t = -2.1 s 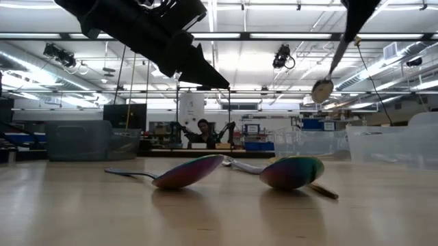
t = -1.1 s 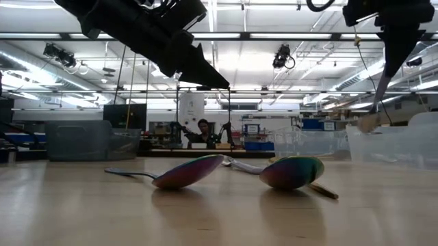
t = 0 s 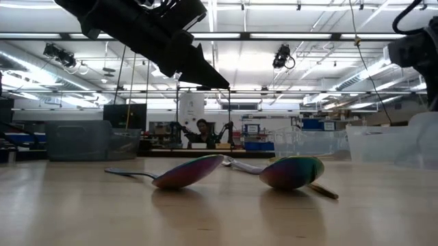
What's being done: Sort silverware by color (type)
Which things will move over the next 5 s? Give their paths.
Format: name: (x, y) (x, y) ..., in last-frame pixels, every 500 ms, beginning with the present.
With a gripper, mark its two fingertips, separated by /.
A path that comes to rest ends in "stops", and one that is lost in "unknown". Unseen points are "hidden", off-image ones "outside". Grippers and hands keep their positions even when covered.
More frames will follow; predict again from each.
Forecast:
silver spoon: (405, 146) (391, 158) stops
robot's left gripper: (227, 85)/(229, 86) (227, 85)/(229, 86) (228, 85)/(230, 86) (230, 77)/(224, 74) (227, 73)/(220, 69) (227, 75)/(220, 71) (205, 107)/(197, 105) (202, 105)/(195, 102) (190, 97)/(183, 93) (174, 95)/(166, 90) (134, 123)/(124, 119)
robot's right gripper: (437, 112)/(432, 109) outside outside (381, 53)/(379, 61) (345, 67)/(346, 75) (315, 72)/(319, 82) (281, 46)/(289, 62) (264, 14)/(271, 30) (232, 15)/(243, 29) (225, 19)/(237, 33) (233, 52)/(245, 61)

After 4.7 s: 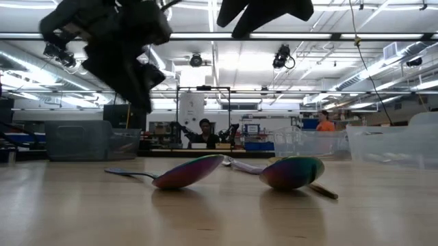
iridescent rainbow spoon: (175, 173) (175, 173) (175, 173) (175, 173) (175, 173) (176, 168) (179, 159) (181, 151) (183, 105) (170, 48) (149, 25)
robot's left gripper: (152, 112)/(143, 107) (135, 122)/(125, 118) (150, 105)/(138, 99) (147, 141)/(129, 141) (166, 152)/(150, 154) (159, 180)/(142, 185) (142, 189)/(140, 190) (144, 160)/(142, 160) (150, 119)/(148, 119) (150, 66)/(148, 65) (145, 27)/(143, 27)
robot's right gripper: (225, 27)/(238, 38) (240, 78)/(253, 86) (262, 113)/(273, 120) (299, 107)/(303, 108) (305, 97)/(307, 99) (305, 95)/(307, 98) (305, 94)/(307, 97) (306, 79)/(308, 85) (303, 77)/(306, 83) (303, 69)/(306, 76) (303, 67)/(306, 75)

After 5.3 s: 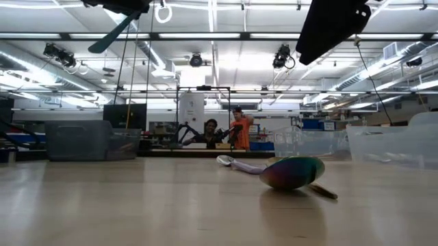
iridescent rainbow spoon: (137, 12) (114, 12) (134, 12) (145, 36) (137, 59) (125, 83) (114, 103) (112, 116) (107, 124) (106, 131) (109, 133)
robot's left gripper: (147, 8)/(145, 7) outside (149, 4)/(148, 3) (146, 37)/(147, 37) (140, 60)/(140, 60) (130, 81)/(130, 81) (111, 107)/(111, 107) (108, 120)/(108, 121) (103, 128)/(103, 128) (100, 131)/(101, 132) (102, 136)/(102, 137)
robot's right gripper: (302, 54)/(305, 65) (292, 50)/(295, 61) (278, 24)/(281, 35) outside outside (253, 4)/(259, 9) stops

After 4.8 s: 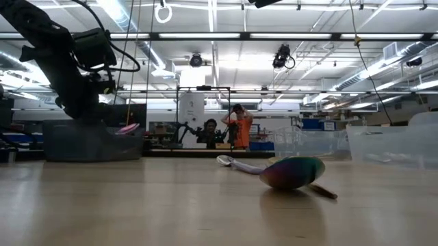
iridescent rainbow spoon: (107, 133) (110, 135) (112, 142) stops
robot's left gripper: (101, 134)/(102, 135) (102, 137)/(103, 137) (102, 136)/(107, 138) (108, 131)/(113, 134) (125, 113)/(130, 114) (139, 102)/(143, 102) (162, 68)/(166, 64) (172, 48)/(173, 41) (174, 40)/(174, 32) stops
robot's right gripper: (251, 1)/(257, 7) (251, 1)/(257, 7) (251, 1)/(257, 7) (251, 1)/(257, 7) (251, 1)/(257, 7) (251, 1)/(257, 7) outside/(255, 6) (218, 2)/(228, 13) (211, 3)/(222, 15) (211, 5)/(223, 18) (224, 46)/(237, 56)

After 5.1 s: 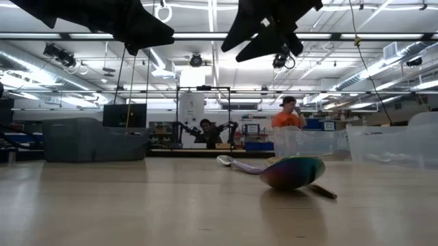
silver spoon: (241, 165) (241, 165) (241, 165) (241, 165) (241, 165) (243, 166) (245, 166) (243, 165) (237, 164) (237, 154) (252, 138)
iridescent rainbow spoon: (292, 172) (292, 172) (292, 172) (292, 172) (292, 172) (292, 172) (292, 172) (289, 172) (284, 172) stops
gold spoon: (301, 177) (301, 177) (301, 177) (301, 177) (301, 177) (301, 177) (301, 177) (305, 177) (312, 176) stops
robot's left gripper: (174, 40)/(174, 33) (174, 40)/(174, 32) (174, 42)/(174, 34) (174, 43)/(174, 35) (173, 46)/(173, 38) stops
robot's right gripper: (225, 49)/(238, 59) (227, 60)/(240, 69) (218, 84)/(232, 91) (217, 121)/(232, 125) (224, 142)/(238, 142) (228, 147)/(241, 147) (231, 157)/(244, 156) (236, 163)/(247, 162) (239, 165)/(246, 165) (238, 163)/(242, 163) (234, 125)/(238, 126)

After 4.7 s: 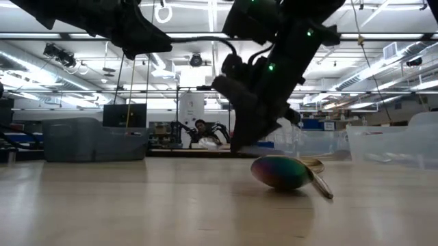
silver spoon: (238, 148) (261, 131) (284, 115) (307, 99) (333, 96) (359, 93) (375, 97) (387, 104) (397, 114) (402, 128) (403, 141)
robot's right gripper: (236, 150)/(239, 150) (240, 115)/(243, 116) (261, 108)/(264, 109) (300, 101)/(303, 101) (325, 100)/(328, 100) (354, 98)/(356, 96) (367, 94)/(370, 92) (369, 95)/(371, 93) (400, 114)/(403, 111) (410, 125)/(413, 122) (416, 135)/(419, 132)

